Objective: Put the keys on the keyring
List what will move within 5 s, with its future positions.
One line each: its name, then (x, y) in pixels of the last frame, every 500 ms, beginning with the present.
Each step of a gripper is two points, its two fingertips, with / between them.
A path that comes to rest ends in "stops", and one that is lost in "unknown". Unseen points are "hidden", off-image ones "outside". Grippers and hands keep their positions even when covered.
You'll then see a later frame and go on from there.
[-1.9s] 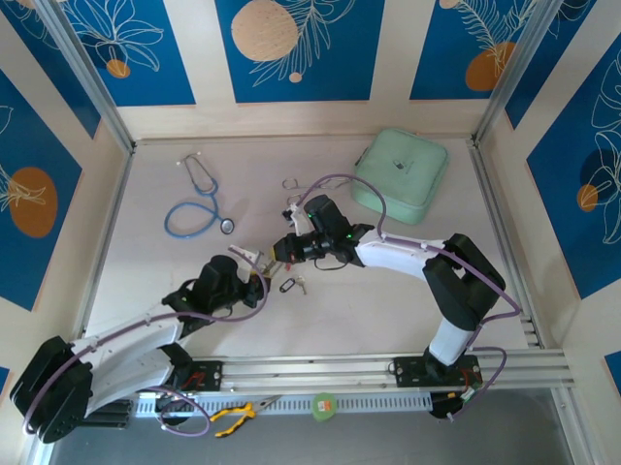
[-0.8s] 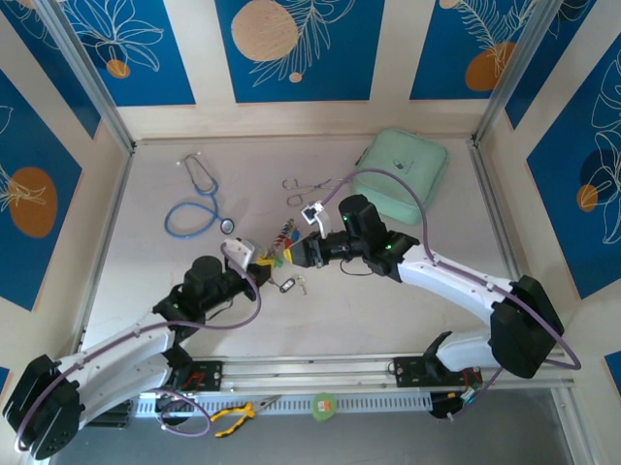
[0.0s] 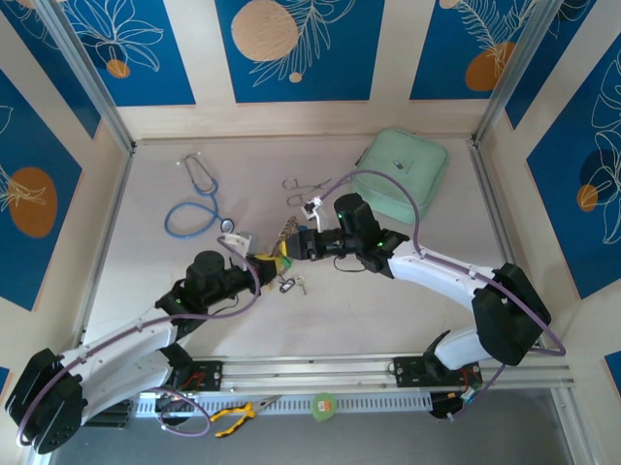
metal keyring holder with colored tags: (280, 247) (280, 247) (281, 248) (283, 250) (286, 255) (289, 262) (292, 269) (293, 272) (293, 275) (294, 278) (299, 289)
robot's left gripper: (278, 259)/(279, 259) (278, 258)/(279, 259) (278, 259)/(279, 259) (278, 259)/(279, 259) (272, 256)/(284, 261) (245, 238)/(261, 248) (264, 236)/(271, 241) (278, 257)/(283, 265) (281, 263)/(285, 270) (276, 260)/(278, 263) (283, 260)/(287, 266)
robot's right gripper: (281, 248)/(288, 246) (279, 249)/(285, 248) (278, 245)/(283, 245) (281, 243)/(282, 243) (285, 244)/(285, 244) (287, 233)/(287, 233) (293, 262)/(293, 261) (295, 261)/(295, 261) (295, 264)/(295, 264) (296, 270)/(296, 270) (301, 286)/(301, 286)

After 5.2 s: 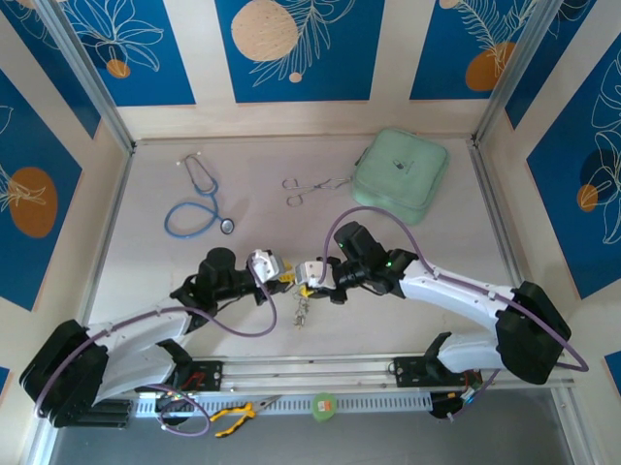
robot's left gripper: (290, 267)/(293, 274) (300, 288)/(302, 296) (302, 295)/(303, 304) (303, 293)/(304, 301) (301, 297)/(302, 299) (298, 296)/(299, 296) (295, 289)/(295, 290) (293, 292)/(293, 293) stops

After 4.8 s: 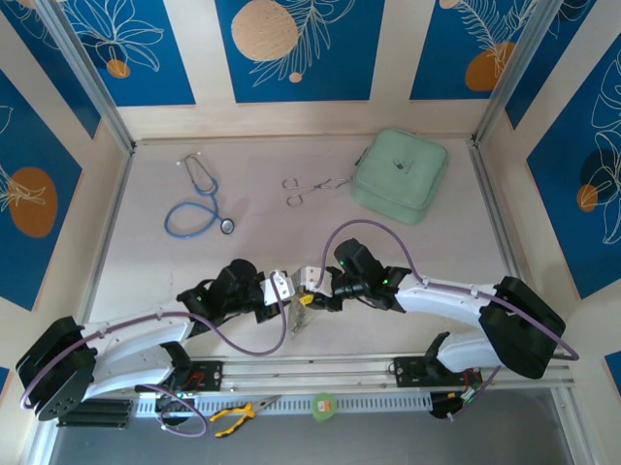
robot's left gripper: (293, 294)/(293, 295) (291, 297)/(291, 297) (289, 286)/(291, 292) (286, 281)/(289, 288) (285, 287)/(288, 293) (279, 272)/(286, 282) (264, 269)/(279, 278) (257, 272)/(275, 275) (256, 274)/(274, 276) (256, 275)/(274, 277) (253, 291)/(267, 291)
robot's right gripper: (303, 299)/(303, 291) (301, 297)/(302, 294) (309, 282)/(310, 279) (310, 290)/(311, 286) (288, 285)/(288, 283) (309, 287)/(311, 280) (307, 304)/(312, 297) (308, 283)/(314, 278) (303, 296)/(308, 292) (301, 297)/(307, 292) (307, 295)/(313, 290)

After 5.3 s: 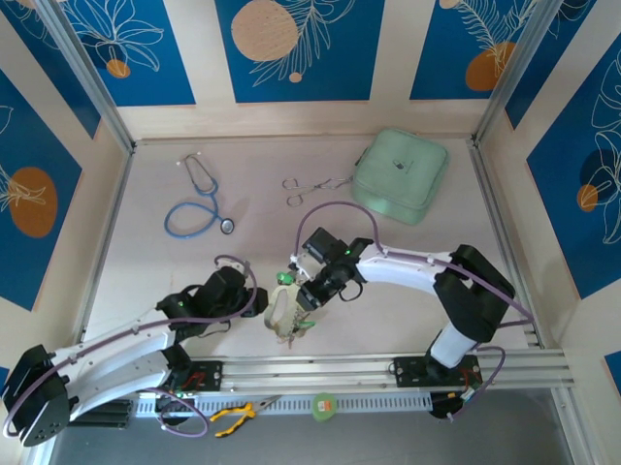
metal keyring holder with colored tags: (289, 309) (287, 307) (286, 303) (287, 295) (287, 298) stops
robot's left gripper: (248, 296)/(264, 296) (247, 296)/(264, 296) (251, 284)/(266, 285) (273, 281)/(279, 287) (280, 287)/(285, 293) (287, 291)/(289, 295) (287, 295)/(288, 296) (286, 294)/(286, 294) (286, 293)/(288, 296) (288, 296)/(289, 297) (286, 290)/(286, 291)
robot's right gripper: (303, 305)/(310, 299) (302, 312)/(307, 306) (300, 300)/(300, 300) (299, 287)/(299, 287) (296, 294)/(296, 293) (295, 297)/(295, 297) (296, 295)/(296, 295) (295, 293)/(295, 293) (294, 295)/(294, 295) (294, 296)/(294, 295) (306, 279)/(309, 270)

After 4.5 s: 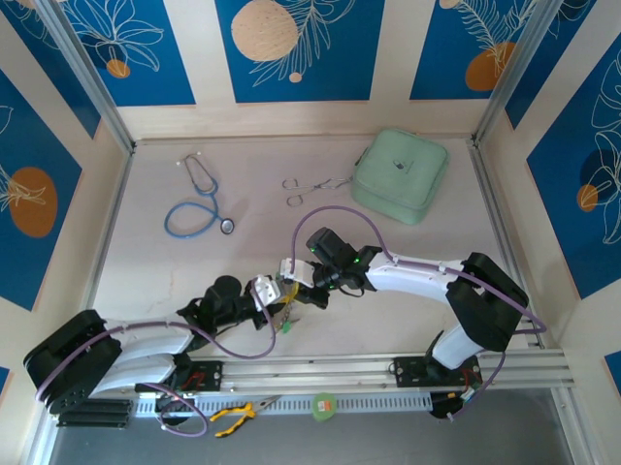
metal keyring holder with colored tags: (285, 299) (286, 301) (288, 301) (291, 301) (291, 299) (287, 296) (282, 292) (272, 286) (261, 280) stops
robot's left gripper: (288, 296)/(289, 297) (286, 291)/(286, 291) (287, 293)/(287, 294) (288, 294)/(288, 294) (289, 294)/(289, 294) (290, 295)/(290, 296) (273, 281)/(274, 282) (248, 269)/(249, 269) (252, 273)/(253, 273) stops
robot's right gripper: (294, 296)/(294, 295) (306, 279)/(309, 270) (295, 295)/(296, 285) (300, 298)/(299, 289) (297, 292)/(297, 287) (300, 286)/(302, 277) (312, 269)/(316, 260) (294, 273)/(297, 265) (290, 270)/(293, 264) (292, 277)/(296, 272) (293, 281)/(297, 276)

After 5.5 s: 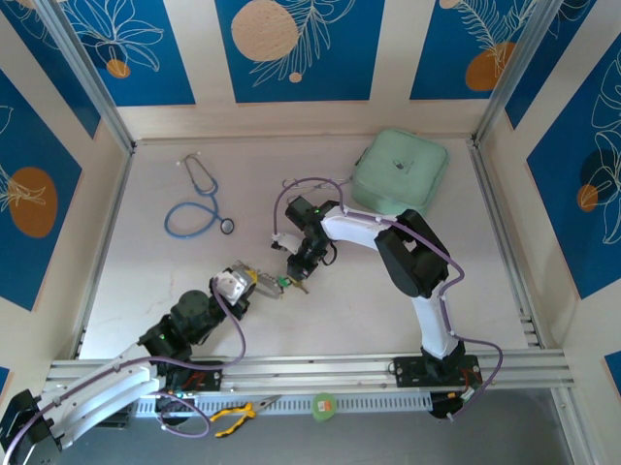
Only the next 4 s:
metal keyring holder with colored tags: (259, 279) (269, 289) (278, 295) (282, 294) stops
robot's left gripper: (254, 274)/(255, 274) (264, 281)/(264, 281) (273, 287)/(274, 288) (276, 287)/(277, 288) stops
robot's right gripper: (295, 279)/(295, 279) (307, 274)/(307, 273) (299, 276)/(299, 276) (291, 285)/(291, 285) (285, 283)/(285, 282) (286, 282)/(286, 282) (287, 283)/(289, 277) (290, 279)/(290, 270) (289, 285)/(287, 276)

